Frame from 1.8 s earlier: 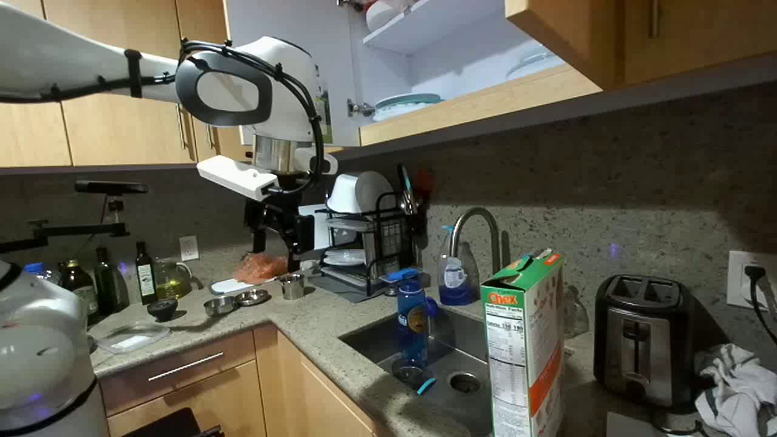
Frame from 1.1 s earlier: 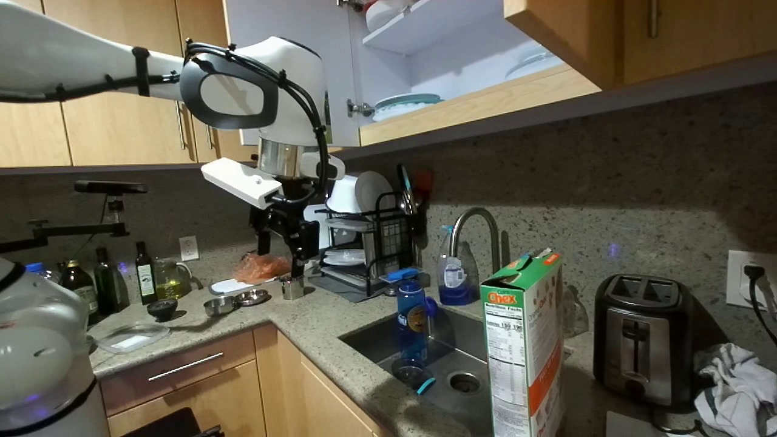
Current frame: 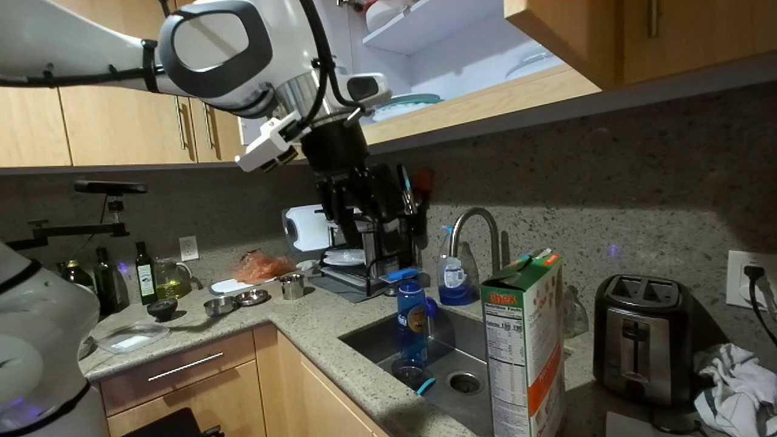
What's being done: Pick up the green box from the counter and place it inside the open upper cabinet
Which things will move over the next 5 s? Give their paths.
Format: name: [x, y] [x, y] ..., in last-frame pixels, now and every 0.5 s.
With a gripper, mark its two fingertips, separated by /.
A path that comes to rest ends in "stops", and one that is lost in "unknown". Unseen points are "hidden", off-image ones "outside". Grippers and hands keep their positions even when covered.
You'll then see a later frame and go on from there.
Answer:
gripper: [396, 248]/[359, 246] [401, 259]/[363, 255] [461, 264]/[423, 262] [509, 286]/[466, 275] [530, 313]/[485, 292] [517, 276]/[465, 270] [519, 277]/[463, 271] [534, 292]/[475, 283] [530, 294]/[473, 284] [535, 288]/[477, 279] [545, 296]/[488, 285]

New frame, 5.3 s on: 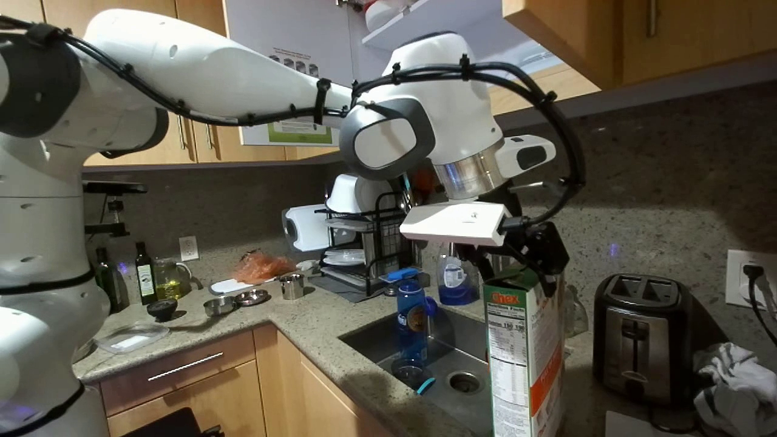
green cereal box: [526, 354] [530, 355] [530, 355] [524, 352] [524, 346] [522, 317] [512, 281] [497, 227] [482, 175] [467, 129] [462, 118]
gripper: [551, 292]/[494, 283] [543, 296]/[503, 289] [532, 293]/[513, 290] [522, 289]/[517, 288] [520, 278]/[516, 277] [512, 239]/[507, 239] [494, 212]/[490, 213] [472, 161]/[468, 162] [450, 120]/[447, 122] [429, 80]/[426, 82] [421, 70]/[418, 72]

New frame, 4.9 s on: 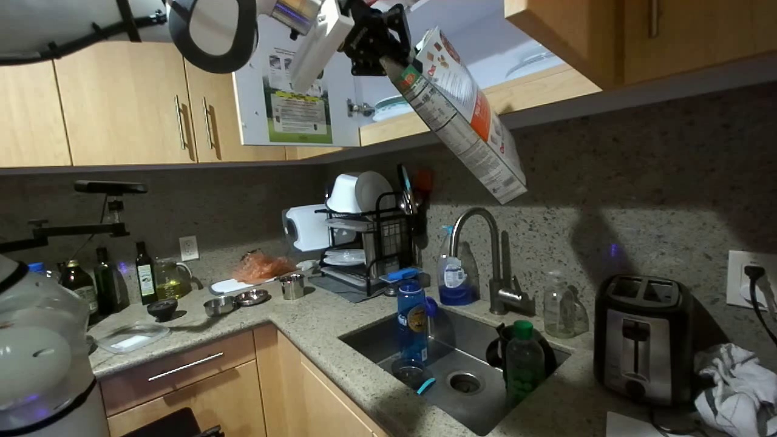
green cereal box: [461, 117] [462, 120] [453, 92] [435, 63] [418, 34] [421, 17] [426, 17] [428, 16] [427, 20] stops
gripper: [421, 70]/[419, 72] [422, 73]/[420, 76] [405, 41]/[403, 45] [382, 8]/[380, 12] outside outside outside outside outside outside outside

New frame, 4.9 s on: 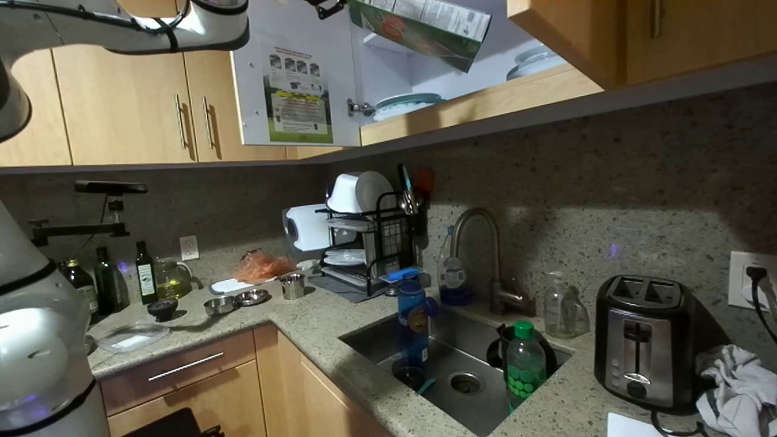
green cereal box: [420, 22] [434, 30] [439, 40] [441, 50] [444, 64] [447, 67] [450, 69] stops
gripper: outside [381, 6]/[381, 9] [385, 20]/[385, 23] [389, 28]/[388, 31] [397, 46]/[397, 49] [398, 50]/[397, 52] [404, 55]/[403, 57] [405, 56]/[404, 58] [407, 56]/[406, 58] [407, 60]/[407, 62] [408, 58]/[406, 69]

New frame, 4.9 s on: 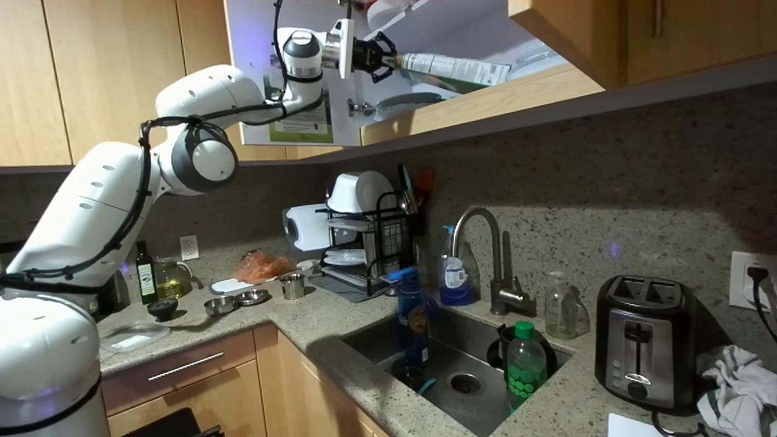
gripper: [408, 60]/[407, 65] [408, 52]/[404, 77] [406, 47]/[401, 80] [404, 43]/[398, 76] [401, 46]/[394, 78] [401, 49]/[393, 81] [402, 51]/[393, 83] [401, 55]/[391, 86] [403, 68]/[392, 97] [404, 68]/[392, 97] [397, 42]/[386, 74]

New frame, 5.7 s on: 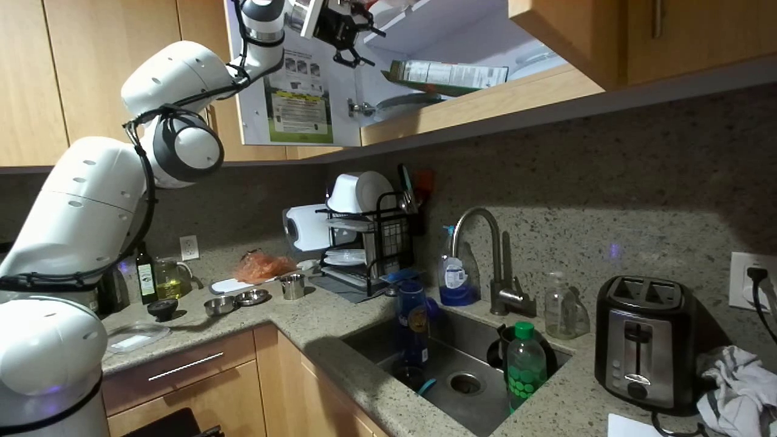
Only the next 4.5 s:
gripper: [384, 36]/[374, 63] [380, 51]/[376, 59] [378, 66]/[377, 68] [387, 78]/[385, 80] [397, 86]/[396, 89] [402, 85]/[400, 87] [405, 83]/[404, 85] [407, 87]/[406, 89] [409, 81]/[408, 83] [411, 79]/[410, 81]

